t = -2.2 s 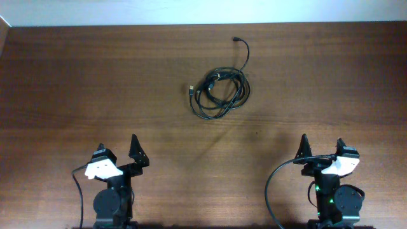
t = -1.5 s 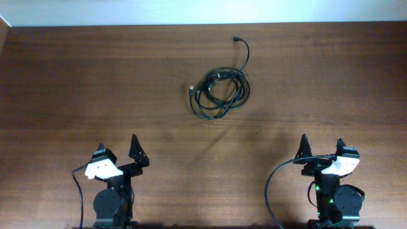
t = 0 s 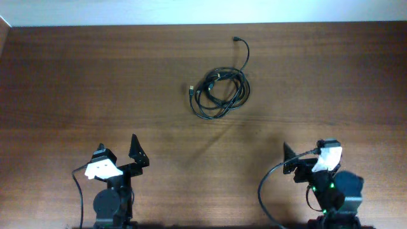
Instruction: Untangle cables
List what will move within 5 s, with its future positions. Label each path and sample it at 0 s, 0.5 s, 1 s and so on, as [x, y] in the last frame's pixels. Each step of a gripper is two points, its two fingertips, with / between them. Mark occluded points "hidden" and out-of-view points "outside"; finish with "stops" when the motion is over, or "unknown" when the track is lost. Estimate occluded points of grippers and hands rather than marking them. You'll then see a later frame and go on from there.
robot's left gripper: [103, 145]/[134, 135] [115, 146]/[146, 143] [117, 122]/[151, 118] [130, 97]/[162, 99] [142, 97]/[177, 105] [143, 99]/[178, 108] [142, 98]/[178, 108] [142, 98]/[178, 107] [142, 101]/[177, 110] stops
robot's right gripper: [286, 144]/[317, 141] [281, 133]/[310, 129] [287, 125]/[318, 121] [265, 93]/[298, 83] [258, 58]/[291, 46] [250, 59]/[279, 47] [238, 33]/[268, 22] [240, 70]/[263, 59] [238, 76]/[263, 65] [235, 81]/[258, 69] [235, 86]/[258, 74]

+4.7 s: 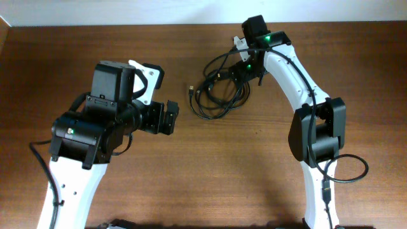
black cable with small plug: [227, 83] [227, 83] [227, 83] [227, 83] [228, 83] [229, 81] [230, 80] [235, 70] [239, 60] [244, 52] [248, 47]
black USB cable: [225, 91] [225, 91] [225, 91] [225, 91] [225, 92] [227, 93] [229, 94] [237, 83] [246, 73] [253, 65] [258, 61]
black cable with silver plugs: [219, 97] [219, 97] [219, 97] [219, 97] [222, 99] [228, 102] [234, 105] [243, 92] [252, 79] [260, 69] [265, 65]
robot's left gripper: [142, 101]/[177, 110] [142, 101]/[177, 110] [142, 101]/[177, 110] [142, 101]/[177, 110] [140, 101]/[176, 110] [140, 101]/[176, 110] [140, 101]/[176, 110] [140, 101]/[176, 110] [141, 102]/[176, 111] [141, 102]/[176, 110] [159, 99]/[194, 114]
robot's right gripper: [235, 80]/[259, 68] [235, 85]/[258, 74] [235, 85]/[258, 74] [235, 88]/[258, 77] [237, 87]/[256, 78] [246, 83]/[247, 82] [246, 82]/[247, 82] [246, 71]/[246, 71] [247, 54]/[248, 54] [254, 31]/[254, 31] [259, 28]/[259, 28]

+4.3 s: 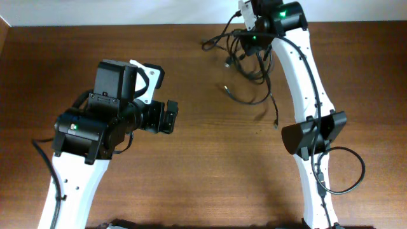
black cable with small plug: [242, 54] [247, 48] [249, 48] [251, 49] [252, 51] [253, 52] [253, 53] [254, 54] [254, 48] [258, 37] [268, 31]
black USB cable: [251, 67] [256, 62] [259, 62] [261, 64] [263, 66] [263, 66] [264, 68] [264, 69] [265, 64] [271, 54] [283, 47]
black cable with silver plugs: [258, 71] [263, 66] [266, 66] [268, 68] [270, 70] [271, 71] [271, 72] [272, 73] [273, 68] [281, 60] [295, 56]
robot's left gripper: [141, 102]/[176, 111] [155, 101]/[190, 114] [175, 76]/[208, 89] [196, 35]/[229, 47] [172, 42]/[202, 48] [176, 43]/[205, 50] [191, 48]/[214, 65] [199, 54]/[218, 72] [201, 52]/[219, 71] [200, 55]/[218, 74] [200, 56]/[218, 74]
robot's right gripper: [250, 41]/[251, 41] [257, 28]/[258, 28] [262, 27]/[262, 27] [264, 29]/[264, 29] [264, 31]/[264, 31] [265, 33]/[265, 33] [265, 34]/[265, 34] [265, 34]/[265, 34] [256, 38]/[256, 38] [272, 16]/[272, 16] [293, 4]/[293, 4]

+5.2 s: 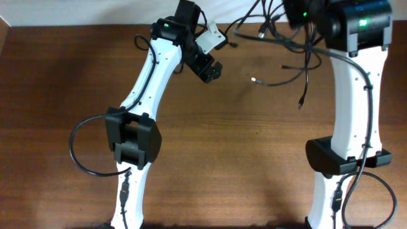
black cable with small plug: [272, 28] [271, 37] [269, 46] [263, 55] [270, 54] [267, 55] [238, 72] [235, 71] stops
black USB cable: [287, 43] [284, 51] [279, 60] [272, 68] [280, 70] [276, 72] [256, 98] [254, 97] stops
black cable with silver plugs: [300, 51] [293, 59] [286, 67] [280, 76] [290, 78] [286, 82] [267, 99] [263, 99] stops
robot's left gripper: [202, 56]/[220, 75] [212, 55]/[229, 76] [206, 54]/[224, 75] [205, 52]/[224, 73] [222, 50]/[240, 73] [238, 55]/[238, 55] [225, 54]/[225, 54] [215, 54]/[215, 54] [218, 54]/[218, 54] stops
robot's right gripper: outside [305, 8]/[306, 8] [270, 28]/[270, 28] [274, 31]/[274, 30] [286, 34]/[286, 34] [284, 38]/[284, 38] [286, 38]/[286, 38] [277, 46]/[282, 44] [250, 64]/[276, 50] [245, 70]/[267, 59] [249, 70]/[256, 67]

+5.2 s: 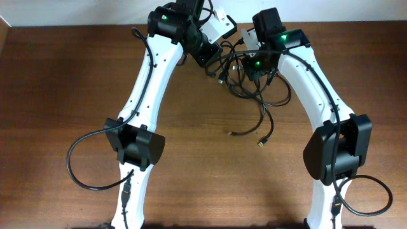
black cable with small plug: [235, 69] [235, 67] [240, 67] [218, 60] [189, 49] [180, 49] [171, 56] [164, 66] [163, 67] [165, 67] [173, 69]
black USB cable: [251, 95] [252, 87] [274, 64] [301, 57] [331, 55] [352, 56] [377, 82] [399, 114] [400, 107] [397, 87] [385, 55]
black cable with silver plugs: [261, 98] [262, 97] [263, 92] [252, 89] [239, 85] [238, 86] [233, 89] [226, 92] stops
robot's left gripper: [218, 54]/[218, 54] [215, 54]/[215, 54] [212, 57]/[212, 57] [146, 46]/[146, 46] [118, 33]/[118, 33] [104, 34]/[104, 34] [90, 35]/[90, 35] [89, 35]/[89, 35] [89, 35]/[89, 35] [93, 34]/[93, 34] [116, 34]/[116, 34]
robot's right gripper: [251, 69]/[251, 69] [262, 62]/[262, 62] [297, 36]/[297, 36] [317, 37]/[317, 37] [393, 40]/[393, 40] outside outside outside outside outside outside

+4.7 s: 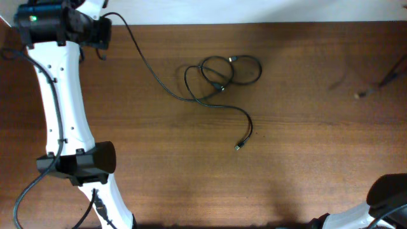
black cable with small plug: [168, 67] [176, 69] [178, 69] stops
black USB cable: [396, 76] [377, 41] [374, 51] [370, 61] stops
robot's left gripper: [101, 33]/[101, 33] [123, 34]/[123, 34] [134, 34]/[134, 34] stops
robot's right gripper: outside outside [392, 27]/[393, 27] [372, 28]/[405, 35] [339, 34]/[371, 36] [320, 52]/[355, 50] [247, 69]/[278, 55] [199, 94]/[223, 76] [195, 107]/[217, 91] [188, 105]/[210, 89] [191, 110]/[208, 98]

